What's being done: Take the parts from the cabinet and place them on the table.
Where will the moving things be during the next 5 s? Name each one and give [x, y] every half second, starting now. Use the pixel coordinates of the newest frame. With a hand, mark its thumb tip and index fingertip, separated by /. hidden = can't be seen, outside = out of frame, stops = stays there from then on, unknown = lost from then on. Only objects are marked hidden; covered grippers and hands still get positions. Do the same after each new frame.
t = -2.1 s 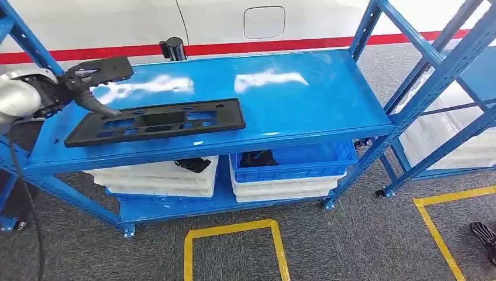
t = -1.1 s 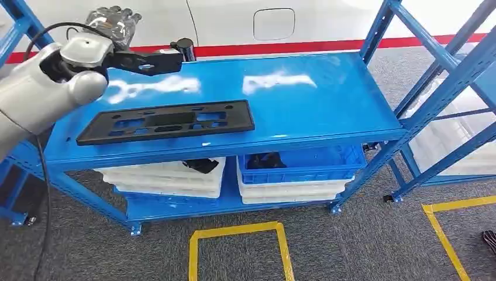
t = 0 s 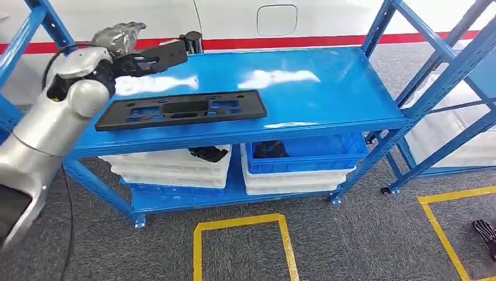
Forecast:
black license plate holder: [184, 109] [178, 111] [175, 111] stops
left robot hand: [159, 66]/[144, 26] [190, 104]/[182, 58] [204, 121]/[197, 74] [206, 123]/[196, 79] [207, 125]/[195, 84] [208, 125]/[199, 84] [209, 126]/[205, 84] [209, 127]/[210, 84] [218, 127]/[217, 88] [222, 133]/[219, 95] [211, 127]/[214, 96]

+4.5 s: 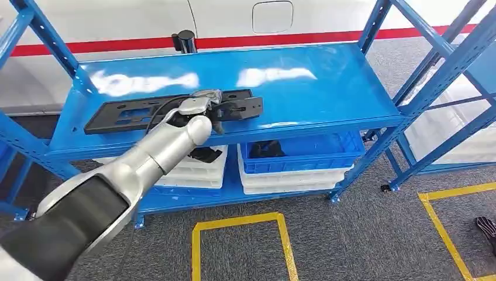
left robot hand: [222, 133]/[219, 95] [211, 127]/[214, 96] [203, 122]/[208, 96] [198, 120]/[203, 96] [194, 118]/[200, 96] [192, 118]/[198, 97] [191, 117]/[197, 97] [191, 117]/[196, 97] [191, 117]/[196, 97] [196, 117]/[200, 97] [198, 110]/[204, 90]

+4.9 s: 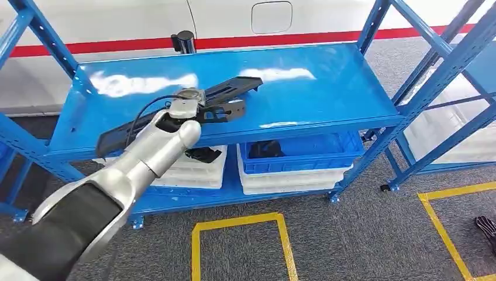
black license plate holder: [180, 114] [181, 85] [185, 70] [185, 71] [170, 72] [174, 71] [166, 69] [163, 67] [174, 65] [185, 62] [183, 61]
left robot hand: [197, 114]/[201, 95] [203, 92]/[214, 71] [208, 80]/[222, 57] [207, 80]/[222, 58] [193, 82]/[208, 60] [196, 81]/[212, 59] [191, 79]/[207, 58] [189, 78]/[205, 56] [199, 76]/[215, 54] [208, 74]/[225, 52] [206, 73]/[223, 52]

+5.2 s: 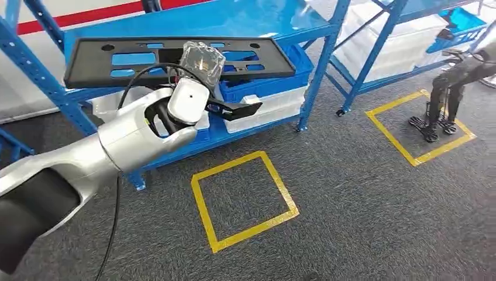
black license plate holder: [179, 62] [195, 57] [195, 50] [201, 46] [216, 45] [228, 45] [243, 53] [266, 53] [274, 53] stops
left robot hand: [203, 73]/[219, 52] [217, 69]/[235, 48] [216, 64]/[234, 42] [219, 60]/[238, 37] [230, 59]/[248, 36] [238, 59]/[255, 38] [249, 68]/[267, 46] [268, 68]/[287, 46] [276, 68]/[295, 45] stops

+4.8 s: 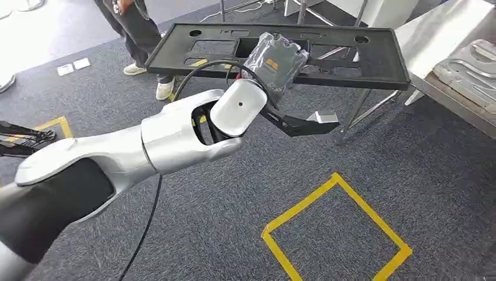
black license plate holder: [280, 54] [263, 50] [264, 50] [265, 50] [283, 52] [275, 53] [260, 54] [243, 55] [243, 53] [247, 52] [253, 53]
left robot hand: [283, 70]/[303, 48] [268, 66]/[288, 44] [269, 66]/[288, 44] [270, 66]/[289, 44] [285, 68]/[305, 47] [277, 69]/[297, 47] [265, 69]/[283, 47] [253, 69]/[269, 47] [252, 67]/[268, 45] [256, 67]/[272, 45] [262, 68]/[277, 45]

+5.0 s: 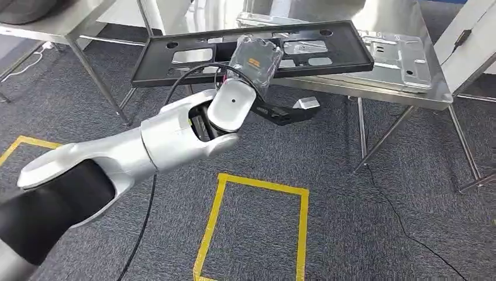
black license plate holder: [253, 53] [244, 51] [246, 50] [250, 49] [254, 49] [249, 51] [247, 52] [246, 53] [248, 57] [249, 64] [243, 66]
left robot hand: [262, 68]/[277, 45] [253, 65]/[270, 43] [257, 64]/[273, 42] [260, 64]/[277, 41] [265, 64]/[282, 42] [259, 65]/[276, 44] [258, 67]/[275, 45] [257, 68]/[274, 46] [259, 72]/[276, 51] [259, 79]/[276, 58] [254, 81]/[271, 60]

